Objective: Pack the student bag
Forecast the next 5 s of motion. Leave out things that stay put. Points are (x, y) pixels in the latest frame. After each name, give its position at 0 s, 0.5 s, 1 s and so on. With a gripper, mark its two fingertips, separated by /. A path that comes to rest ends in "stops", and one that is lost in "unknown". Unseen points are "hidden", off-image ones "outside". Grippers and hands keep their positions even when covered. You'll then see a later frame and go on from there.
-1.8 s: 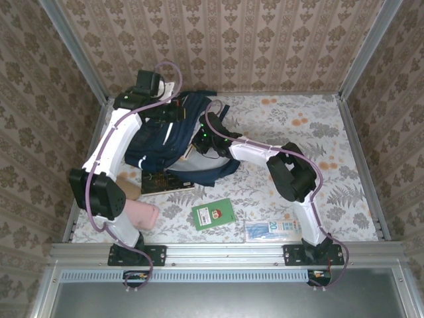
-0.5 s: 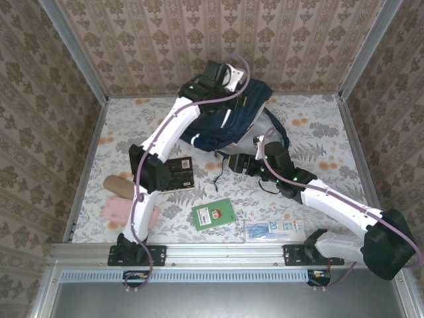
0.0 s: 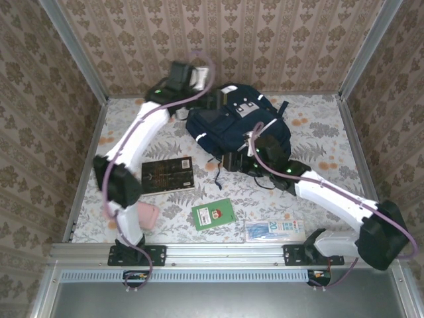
black paperback book: (168, 176) (168, 176) (169, 176) (173, 176) (180, 176) (182, 176) (182, 176) (182, 176) (182, 177) (183, 176) (185, 174)
robot's left gripper: (208, 99)/(223, 99) (138, 164)/(156, 151) (138, 174)/(156, 160) (148, 177)/(164, 163) (156, 178)/(172, 163) (156, 178)/(172, 163) (157, 178)/(173, 164) (157, 178)/(173, 164) (157, 178)/(174, 164) (157, 178)/(174, 164) (150, 173)/(165, 157)
robot's right gripper: (224, 159)/(239, 159) (189, 174)/(204, 172) (188, 178)/(204, 177) (189, 179)/(205, 178) (192, 179)/(209, 180) (193, 179)/(209, 180) (195, 181)/(211, 182) (192, 180)/(206, 182) (192, 174)/(204, 176) (200, 175)/(200, 175) (199, 169)/(200, 169)

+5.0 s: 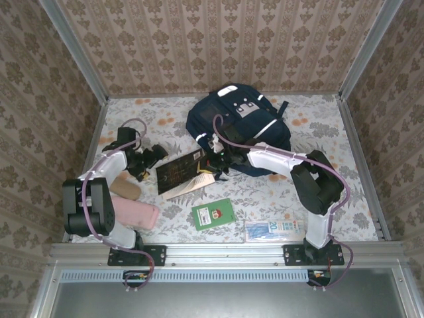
black paperback book: (185, 174) (195, 171) (198, 157) (209, 154) (215, 150) (216, 145) (218, 140) (217, 139) (214, 142) (214, 136) (212, 125)
robot's left gripper: (150, 173)/(165, 157) (159, 150)/(173, 140) (189, 138)/(195, 129) (202, 135)/(202, 127) (187, 142)/(194, 130) (187, 153)/(197, 141) (185, 152)/(193, 139) (185, 142)/(193, 130) (194, 137)/(200, 127) (197, 130)/(198, 127) (194, 117)/(194, 115)
robot's right gripper: (199, 169)/(200, 169) (201, 162)/(201, 162) (205, 146)/(206, 146) (216, 136)/(216, 137) (226, 138)/(227, 138) (244, 135)/(244, 136) (244, 140)/(244, 140) (237, 144)/(238, 144) (235, 146)/(235, 146) (234, 142)/(239, 149) (250, 135)/(261, 140)

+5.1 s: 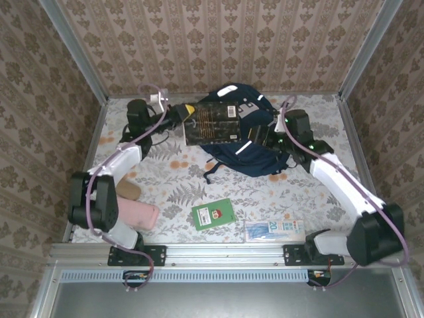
black paperback book: (211, 123) (213, 122) (216, 126) (216, 124) (231, 122) (269, 127) (307, 132) (317, 141) (324, 151) (319, 149) (308, 143)
robot's left gripper: (192, 111)/(193, 110) (192, 108)/(193, 108) (195, 109)/(195, 109) (192, 105)/(193, 105) (198, 105)/(199, 105) (198, 105)/(201, 104) (224, 122)/(236, 127) (247, 134)/(260, 143) (255, 137)/(268, 149) (260, 143)/(260, 143) (242, 122)/(242, 122)
robot's right gripper: (251, 134)/(262, 138) (241, 125)/(255, 120) (229, 119)/(234, 117) (234, 126)/(235, 126) (237, 125)/(238, 125) (240, 123)/(241, 124) (309, 133)/(311, 136) (330, 148)/(333, 151) (326, 152)/(329, 155) (322, 151)/(324, 153) (313, 147)/(316, 150)

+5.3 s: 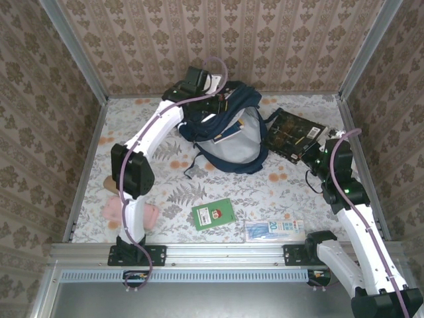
navy blue backpack: (227, 127) (221, 125) (219, 124) (216, 124) (215, 124) (215, 126) stops
black paperback book: (294, 136) (266, 134) (235, 133) (209, 132) (201, 134) hidden hidden hidden hidden hidden hidden
robot's left gripper: (225, 106)/(225, 106) (225, 105)/(225, 105) (222, 102)/(222, 102) (222, 101)/(222, 101) (218, 97)/(218, 97) (217, 100)/(218, 99) (197, 132)/(209, 128) (186, 210)/(199, 206) (187, 216)/(198, 212) (197, 214)/(202, 211) (197, 214)/(202, 211)
robot's right gripper: (301, 141)/(303, 143) (278, 137)/(278, 140) (253, 134)/(254, 136) (219, 131)/(221, 133) (209, 132)/(222, 140) (232, 140)/(250, 144) (234, 169)/(251, 166) (222, 204)/(238, 202) (222, 212)/(238, 214) (221, 207)/(233, 213) (223, 209)/(232, 214)

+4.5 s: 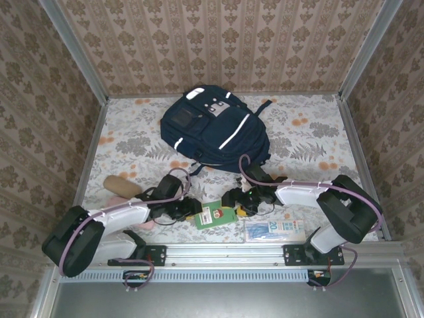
small green book: (215, 214) (212, 214) (211, 214) (211, 213) (220, 205) (242, 190) (264, 184) (264, 181) (266, 176) (270, 154) (249, 131)
robot's left gripper: (197, 214)/(202, 211) (197, 214)/(202, 211) (196, 214)/(201, 211) (197, 213)/(202, 210) (189, 202)/(200, 198) (200, 151)/(216, 152) (224, 127)/(239, 130) (236, 131)/(245, 131) (239, 131)/(239, 131) (220, 94)/(220, 94) (216, 93)/(216, 93)
robot's right gripper: (221, 207)/(233, 213) (223, 209)/(232, 215) (221, 205)/(229, 211) (214, 206)/(220, 211) (223, 200)/(226, 202) (247, 188)/(251, 189) (267, 181)/(271, 183) (268, 179)/(271, 181) (270, 176)/(274, 178) (274, 152)/(277, 154) (248, 123)/(250, 126)

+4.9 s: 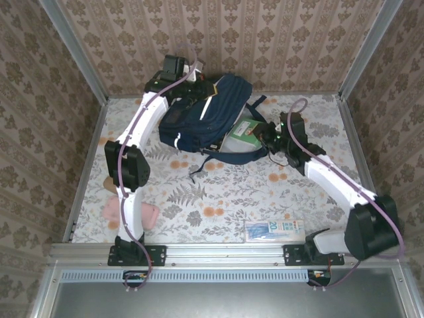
small green book: (249, 133) (247, 127) (245, 121) (252, 142) (253, 140) (240, 137) hidden hidden hidden hidden hidden
clear pack of blue pens: (274, 231) (274, 231) (274, 231) (274, 231) (274, 231) (274, 231) (274, 231) (274, 231) (274, 230) (264, 217) (262, 214)
robot's left gripper: (216, 92)/(216, 92) (215, 91)/(215, 91) (214, 93)/(214, 93) (215, 94)/(215, 94) (216, 95)/(216, 95) (216, 95)/(216, 95) (222, 109)/(227, 105) (211, 117)/(223, 112) (201, 139)/(214, 135) (198, 150)/(211, 147) (221, 182)/(234, 182)
robot's right gripper: (254, 130)/(256, 133) (219, 106)/(222, 115) (239, 116)/(252, 127) (243, 132)/(254, 141) (264, 132)/(276, 140) (245, 139)/(252, 144) (267, 153)/(287, 163) (255, 223)/(275, 224) (257, 238)/(276, 239) (229, 202)/(248, 203) (260, 199)/(277, 207)

